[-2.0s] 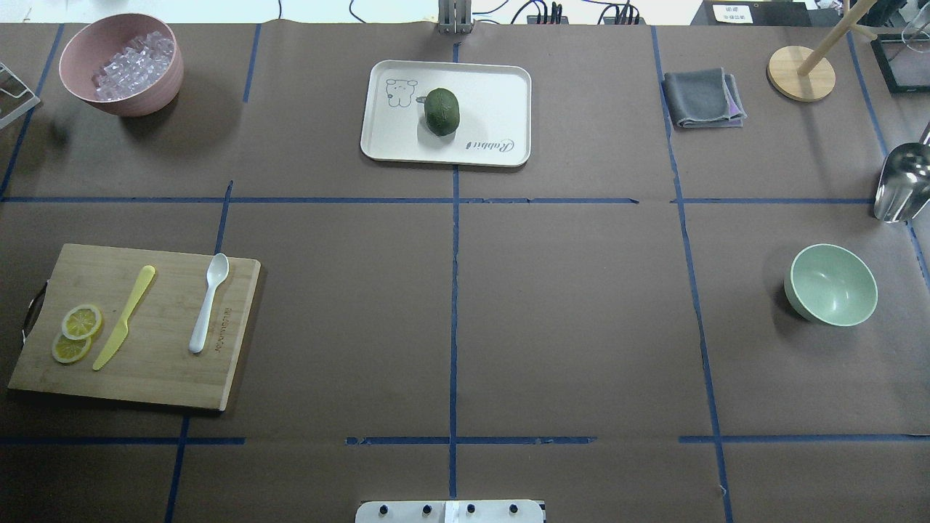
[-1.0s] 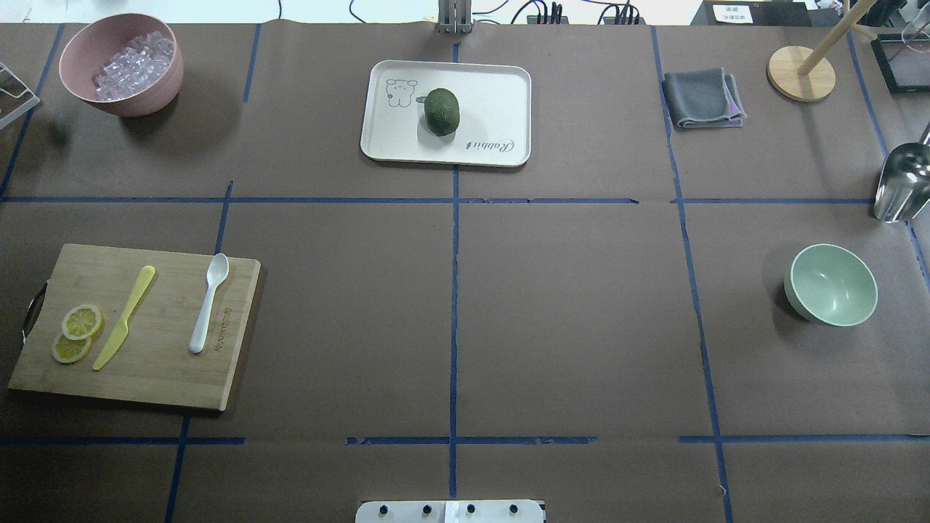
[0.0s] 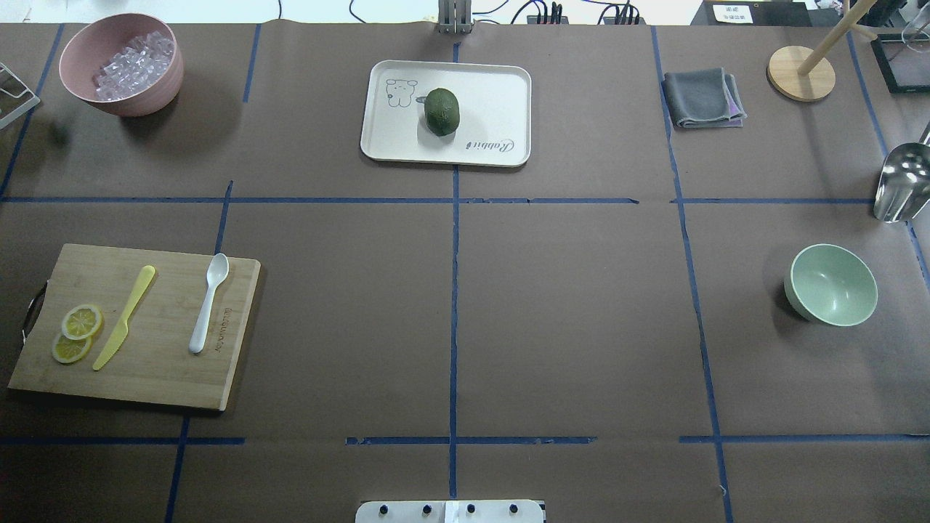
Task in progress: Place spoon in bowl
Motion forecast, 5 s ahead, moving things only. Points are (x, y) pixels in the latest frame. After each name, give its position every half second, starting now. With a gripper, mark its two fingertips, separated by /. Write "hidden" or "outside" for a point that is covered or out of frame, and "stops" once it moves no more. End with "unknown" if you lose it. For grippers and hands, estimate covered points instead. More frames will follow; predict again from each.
light green bowl: (831, 285) (831, 285) (831, 285) (831, 285) (833, 280) (810, 259) (695, 220) (563, 232) (483, 275) (455, 288) (449, 288)
robot's right gripper: outside (913, 232)/outside (853, 270)/(906, 270) (846, 279)/(896, 279) (855, 280)/(862, 280) (857, 260)/(859, 261) (738, 214)/(740, 214) (600, 232)/(603, 232) (508, 294)/(511, 294) (492, 293)/(495, 293) (490, 292)/(493, 292)

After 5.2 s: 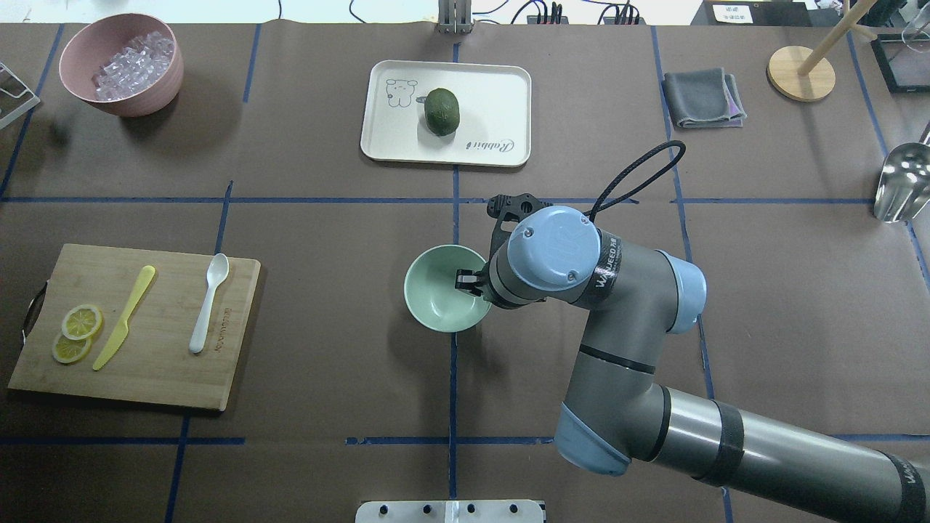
robot's left gripper: outside outside outside outside outside/(16, 202) (114, 256)/(177, 255) (175, 281)/(229, 279) (181, 294)/(232, 293) (183, 298)/(230, 298) (188, 300)/(231, 300) (203, 303)/(225, 303)
robot's right gripper: (489, 293)/(492, 294) (483, 299)/(488, 300) (459, 295)/(506, 301) (464, 272)/(522, 281) (554, 236)/(616, 236) (703, 197)/(766, 189) (838, 185)/(902, 172) (855, 187)/(919, 174) stops

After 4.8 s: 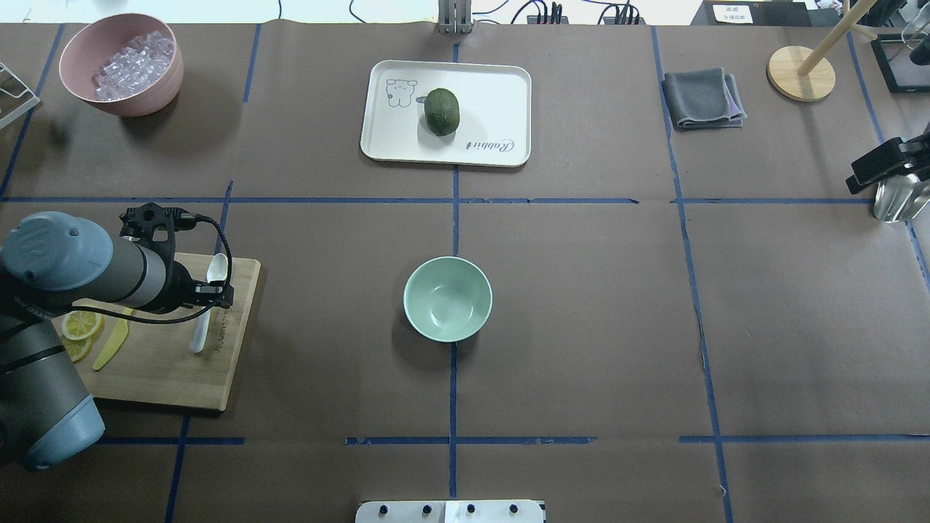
white plastic spoon: (208, 302) (210, 303) (228, 310) (301, 305) (403, 298) (443, 309) (444, 319) (451, 320) stops
robot's left gripper: (192, 301)/(230, 301) (210, 304)/(219, 304) (211, 319)/(221, 319) (296, 300)/(306, 300) (418, 299)/(428, 297) (440, 306)/(450, 304) (433, 314)/(457, 310) (417, 317)/(477, 308) (297, 271)/(361, 271) (111, 200)/(173, 212) outside
robot's right gripper: (853, 186)/(918, 173) (852, 186)/(917, 173) (852, 185)/(916, 173) (853, 186)/(918, 174) (855, 189)/(920, 177) (856, 189)/(920, 177) (856, 189)/(920, 177) (856, 189)/(920, 177) (880, 190)/outside outside outside

